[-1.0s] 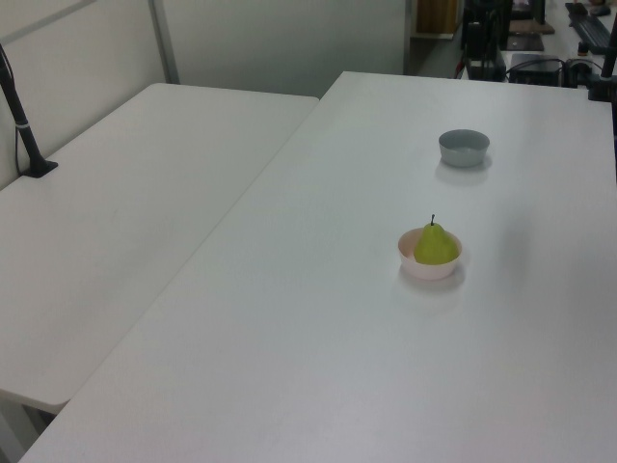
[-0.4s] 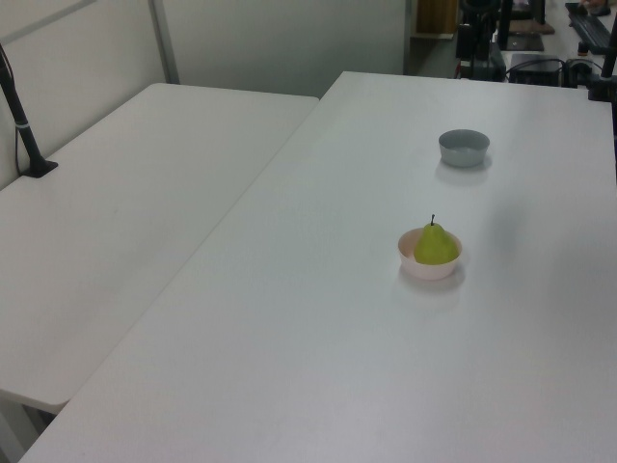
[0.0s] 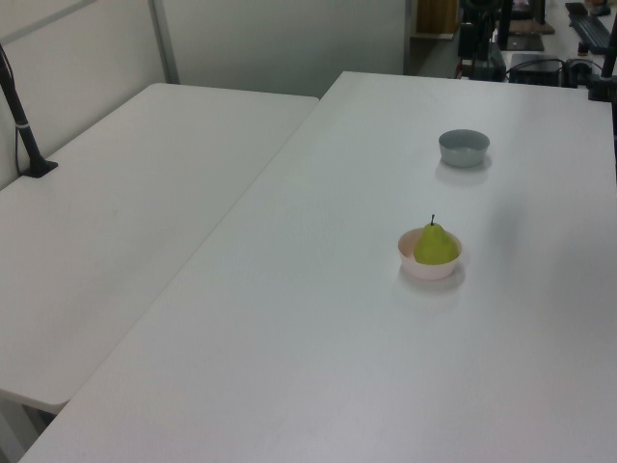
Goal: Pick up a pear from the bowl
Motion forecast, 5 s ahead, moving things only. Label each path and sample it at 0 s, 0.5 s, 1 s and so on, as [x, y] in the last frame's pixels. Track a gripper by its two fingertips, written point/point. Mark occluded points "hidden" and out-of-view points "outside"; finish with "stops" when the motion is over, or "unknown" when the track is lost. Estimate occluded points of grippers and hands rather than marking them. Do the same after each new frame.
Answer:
green pear: [436, 246] [436, 246] [436, 246] [436, 246] [436, 246] [436, 246] [436, 245] [433, 213] [446, 162] [464, 115] [465, 113]
gripper: [482, 59]/[468, 77] [466, 75]/[457, 93] [438, 110]/[440, 132] [414, 163]/[417, 189] [421, 220]/[429, 249] [427, 238]/[438, 268] [428, 242]/[438, 265] [425, 216]/[434, 238] [439, 155]/[447, 174] [459, 109]/[459, 124] [467, 107]/[465, 122]

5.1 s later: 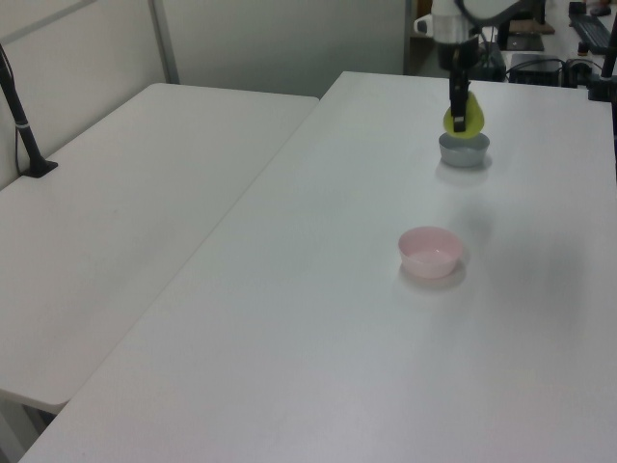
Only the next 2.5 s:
green pear: [464, 117] [444, 167] [441, 187] stops
gripper: [461, 117]/[460, 131] [438, 169]/[439, 186] [438, 186]/[438, 204] [438, 182]/[438, 205] [435, 133]/[434, 155] [456, 75]/[447, 94]

